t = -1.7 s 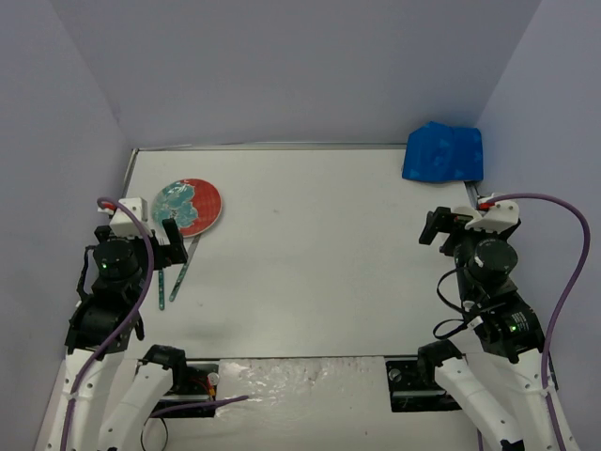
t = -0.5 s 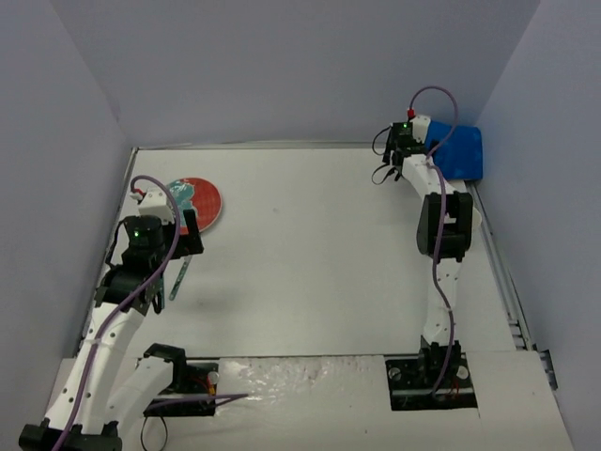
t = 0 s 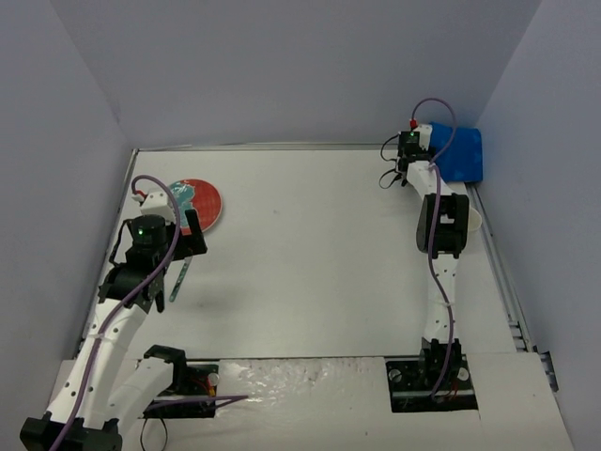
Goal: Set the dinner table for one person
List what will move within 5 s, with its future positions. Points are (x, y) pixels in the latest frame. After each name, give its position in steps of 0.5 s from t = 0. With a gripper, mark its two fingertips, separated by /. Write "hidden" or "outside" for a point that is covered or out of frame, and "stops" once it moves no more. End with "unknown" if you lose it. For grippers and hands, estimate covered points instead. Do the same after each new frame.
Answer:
blue Mickey placemat: (443, 153) (386, 113) (356, 147) (357, 205) (357, 207) (357, 207) (357, 207) (341, 221) (315, 247) (300, 263) (299, 266)
robot's left gripper: (162, 240)/(200, 233) (169, 230)/(206, 223) (174, 225)/(210, 218) (184, 228)/(219, 220) (218, 227)/(248, 218) (293, 219)/(314, 201) (321, 238)/(331, 218) (313, 242)/(314, 240) (265, 273)/(267, 272) (247, 292)/(249, 291) (246, 291)/(247, 290)
robot's right gripper: (407, 171)/(423, 173) (398, 134)/(400, 134) (399, 101)/(411, 102) (358, 213)/(384, 216) (338, 189)/(366, 186) (339, 195)/(366, 189) (365, 191)/(396, 188) (359, 196)/(390, 193) (300, 211)/(326, 199) (261, 226)/(278, 207) (253, 250)/(264, 231)

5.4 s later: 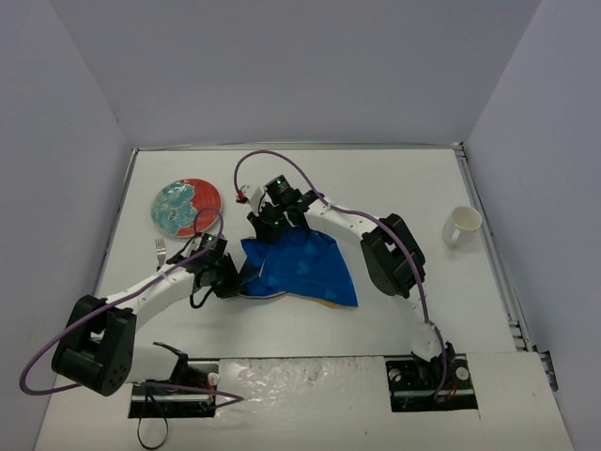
blue Mickey placemat: (299, 266) (294, 251) (294, 213) (294, 215) (298, 235) (313, 270) (319, 280) stops
robot's left gripper: (244, 291)/(246, 290) (229, 278)/(231, 277) (185, 208)/(188, 207) (143, 190)/(146, 189) (116, 200)/(120, 200) (194, 198)/(198, 198) (222, 208)/(227, 209) (234, 216)/(255, 213) (243, 238)/(263, 234) stops
robot's right gripper: (258, 242)/(259, 240) (282, 212)/(284, 211) (402, 136)/(404, 135) (426, 149)/(429, 149) (463, 177)/(466, 177) (420, 202)/(422, 202) (400, 219)/(404, 220) (390, 191)/(420, 198) (377, 231)/(405, 237) (375, 210)/(402, 215) (381, 201)/(408, 205)

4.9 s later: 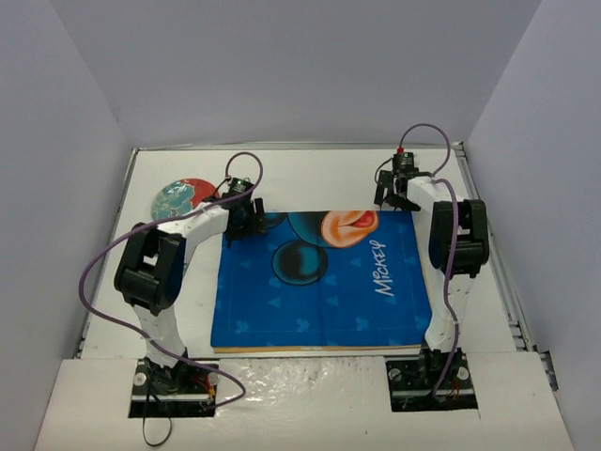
blue Mickey placemat: (320, 278) (320, 278) (319, 275) (316, 254) (316, 248) (317, 241) stops
robot's left gripper: (243, 238)/(263, 235) (241, 235)/(261, 231) (239, 238)/(259, 234) (240, 218)/(259, 213) (241, 207)/(260, 201) (242, 207)/(260, 201) (242, 208)/(260, 201) (232, 201)/(253, 194) (234, 246)/(255, 241) (234, 249)/(255, 244) (233, 243)/(255, 237)
robot's right gripper: (381, 205)/(406, 209) (387, 192)/(416, 198) (379, 230)/(407, 236) (375, 204)/(402, 210) (374, 190)/(400, 195) (373, 182)/(398, 185) (371, 179)/(397, 182) (383, 172)/(411, 178) (384, 227)/(412, 235) (390, 235)/(418, 244) (390, 219)/(419, 228)

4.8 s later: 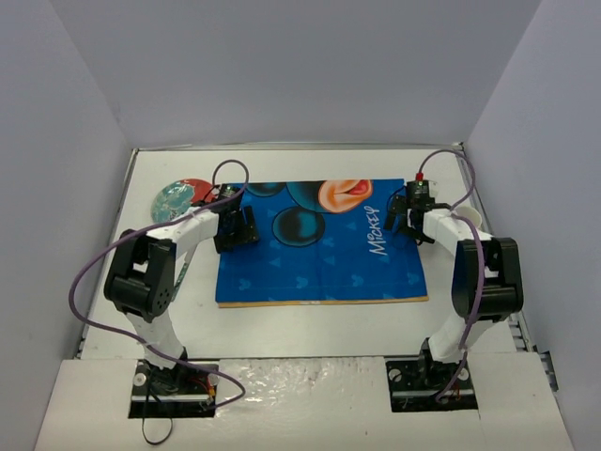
robot's left gripper: (233, 249)/(255, 243) (223, 204)/(252, 198) (219, 231)/(251, 226) (215, 241)/(248, 237) (215, 240)/(247, 234) (196, 233)/(218, 212) (171, 244)/(179, 219) (171, 240)/(174, 218) (178, 228)/(179, 215) (181, 225)/(181, 222) (180, 220)/(180, 218)
robot's right gripper: (391, 229)/(420, 238) (388, 189)/(419, 197) (392, 213)/(422, 224) (389, 241)/(417, 253) (393, 229)/(421, 242) (384, 200)/(412, 210) (378, 201)/(405, 209) (374, 204)/(400, 211) stops

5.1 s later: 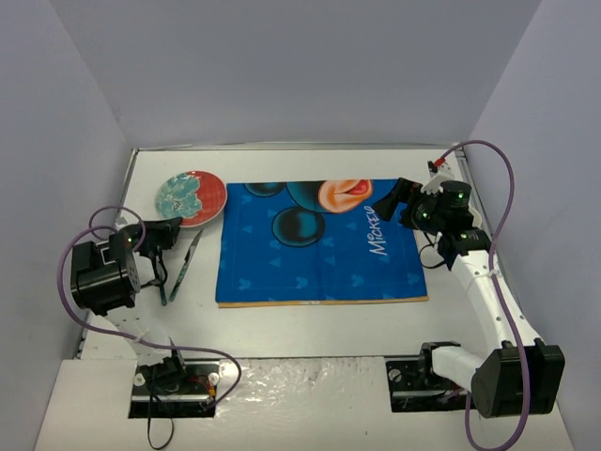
red and teal plate: (192, 199) (226, 188) (297, 202) (320, 223) (323, 229) stops
robot's left gripper: (180, 219)/(179, 216) (206, 204)/(206, 202) (288, 220)/(289, 218) (301, 237)/(302, 235) (301, 237)/(302, 235) (296, 234)/(297, 232) (296, 237)/(297, 235) (293, 236)/(298, 225) (279, 246)/(292, 228) (238, 214)/(267, 207) (188, 236)/(222, 230)
robot's right gripper: (374, 205)/(400, 211) (374, 205)/(401, 211) (375, 203)/(402, 208) (375, 206)/(403, 211) (375, 207)/(404, 211) (375, 207)/(404, 211) (375, 207)/(404, 211) (376, 207)/(404, 211) (378, 207)/(406, 212) (406, 193)/(443, 201) (425, 189)/(460, 199)

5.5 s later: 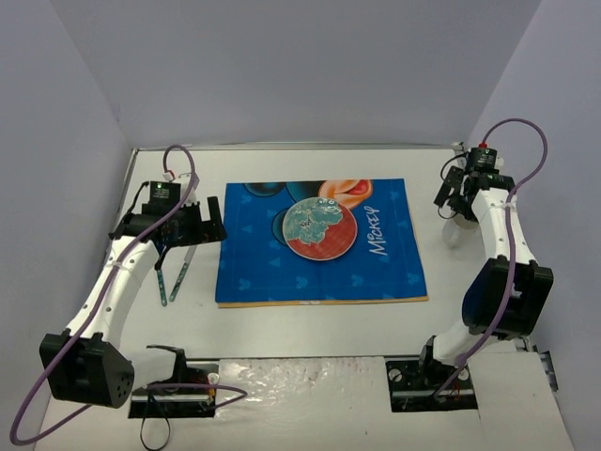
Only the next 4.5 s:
white mug: (462, 225) (462, 226) (460, 229) (445, 201) (411, 184) (399, 183) (394, 183) (392, 185) stops
robot's right gripper: (443, 207)/(471, 218) (440, 217)/(458, 225) (447, 220)/(452, 221) (435, 197)/(438, 197) (396, 176)/(399, 174) (389, 187)/(390, 185) (385, 186)/(386, 184) (382, 187)/(384, 185) (380, 190)/(383, 185) (379, 189)/(388, 175)

